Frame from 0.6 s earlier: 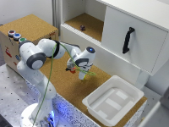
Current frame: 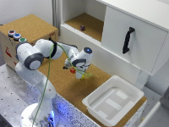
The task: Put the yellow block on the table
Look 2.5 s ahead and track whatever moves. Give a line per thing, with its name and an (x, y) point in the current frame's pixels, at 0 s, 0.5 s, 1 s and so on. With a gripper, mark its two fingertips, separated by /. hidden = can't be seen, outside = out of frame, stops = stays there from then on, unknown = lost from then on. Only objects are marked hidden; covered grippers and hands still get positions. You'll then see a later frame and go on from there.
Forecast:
gripper: (82, 75)/(84, 73) (82, 74)/(84, 70) (79, 75)/(82, 67) (76, 76)/(74, 68) (76, 72)/(68, 67) (75, 69)/(67, 66)

